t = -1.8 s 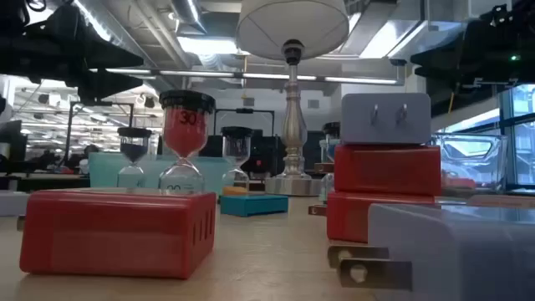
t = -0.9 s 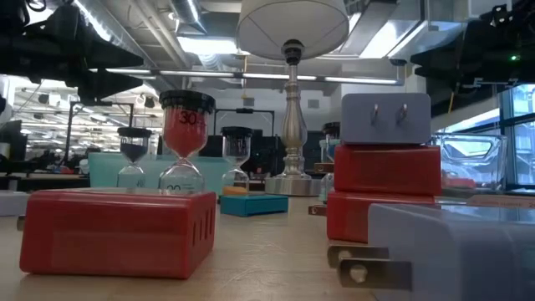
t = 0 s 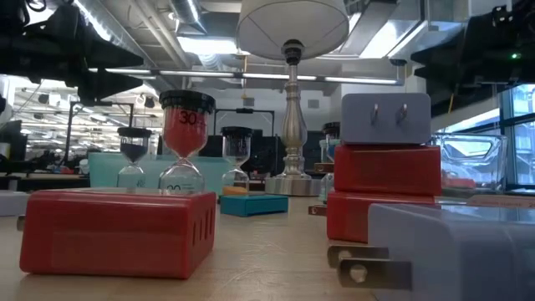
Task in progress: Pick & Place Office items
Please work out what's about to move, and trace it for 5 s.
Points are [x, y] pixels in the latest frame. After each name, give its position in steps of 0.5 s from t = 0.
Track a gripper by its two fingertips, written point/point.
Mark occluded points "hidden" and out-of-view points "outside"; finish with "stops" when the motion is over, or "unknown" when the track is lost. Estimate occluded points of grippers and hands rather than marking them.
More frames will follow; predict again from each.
robot's left gripper: [143, 83]/[144, 63] [142, 85]/[145, 57] [136, 87]/[144, 67] [128, 90]/[141, 71] [128, 83]/[140, 63] [123, 82]/[137, 63] [121, 88]/[137, 72] stops
robot's right gripper: [411, 55]/[413, 73] [414, 47]/[410, 81] [416, 40]/[409, 75] [429, 19]/[421, 53] [434, 7]/[434, 37] [380, 11]/[386, 32] [340, 63]/[346, 77] [327, 109]/[334, 117] [312, 108]/[325, 125] [314, 104]/[321, 117] [324, 131]/[329, 129]

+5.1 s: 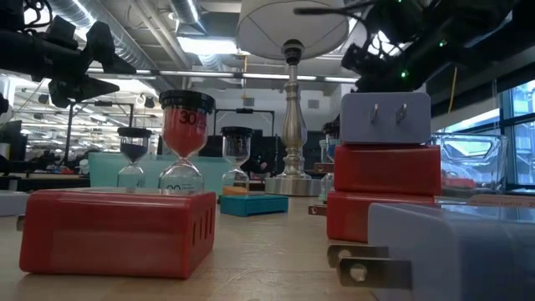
robot's right gripper: [324, 139]/[329, 135] [317, 159]/[330, 159] [319, 159]/[328, 159] [315, 140]/[323, 143] [350, 81]/[359, 87] [402, 113]/[417, 114] [383, 135]/[396, 135] [366, 151]/[380, 151] [367, 159]/[380, 160] [366, 159]/[382, 159] [360, 143]/[384, 146]

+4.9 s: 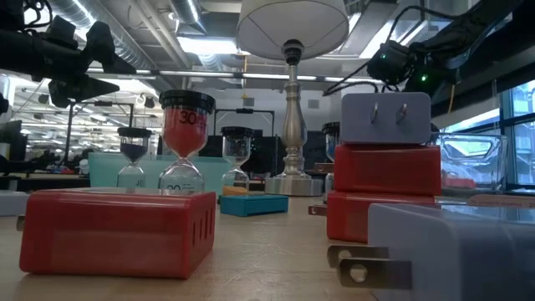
blue sand hourglass with black caps: [337, 164] [337, 164] [337, 164] [337, 164] [337, 164] [337, 164] [337, 164] [335, 146] [345, 97] hidden hidden
robot's right gripper: [362, 152]/[384, 154] [360, 96]/[379, 107] [370, 51]/[361, 75] [363, 45]/[339, 65] [356, 90]/[325, 105] [336, 131]/[315, 136] [339, 143]/[323, 148] [337, 130]/[326, 138] [341, 64]/[342, 73] [383, 79]/[392, 85] [410, 107]/[425, 109]

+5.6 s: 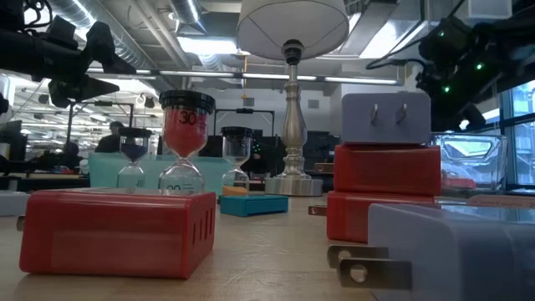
robot's right gripper: [400, 139]/[417, 141] [395, 152]/[412, 152] [390, 155]/[406, 156] [377, 138]/[402, 138] [367, 100]/[382, 110] [358, 58]/[357, 85] [406, 31]/[363, 58] [532, 35]/[409, 70] outside/[417, 171] outside/[430, 183] outside/[436, 209]

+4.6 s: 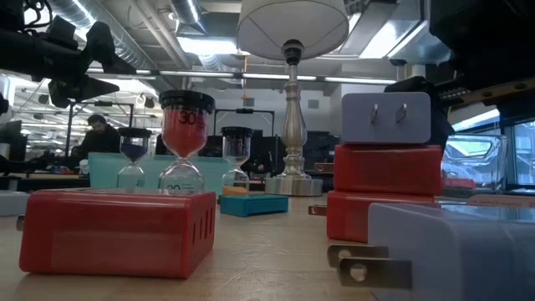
pink eraser: [503, 206] [503, 206] [502, 206] [500, 206] [479, 204] [496, 140] hidden hidden hidden hidden hidden
robot's right gripper: outside/[432, 186] outside/[438, 211] outside/[462, 220] outside/[463, 237] [530, 243]/[449, 228] [497, 129]/[467, 144] outside outside outside outside outside

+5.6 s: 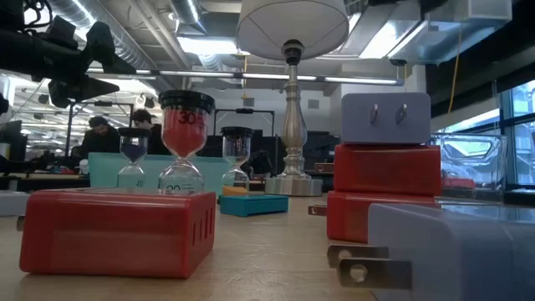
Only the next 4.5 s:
white wall charger: [386, 119] [386, 119] [386, 119] [386, 119] [386, 119] [386, 119] [386, 119] [384, 119] [372, 118] [361, 117]
red wall charger: [387, 170] [387, 170] [387, 170] [387, 170] [387, 170] [387, 170] [387, 170] [384, 170] [370, 170] [359, 169]
robot's right gripper: outside/[369, 3] outside/[336, 14] outside outside/[353, 13] outside/[368, 11] [472, 32]/[330, 55] [453, 109]/[316, 108] [453, 154]/[319, 147] [414, 156]/[328, 152] [411, 151]/[335, 153]

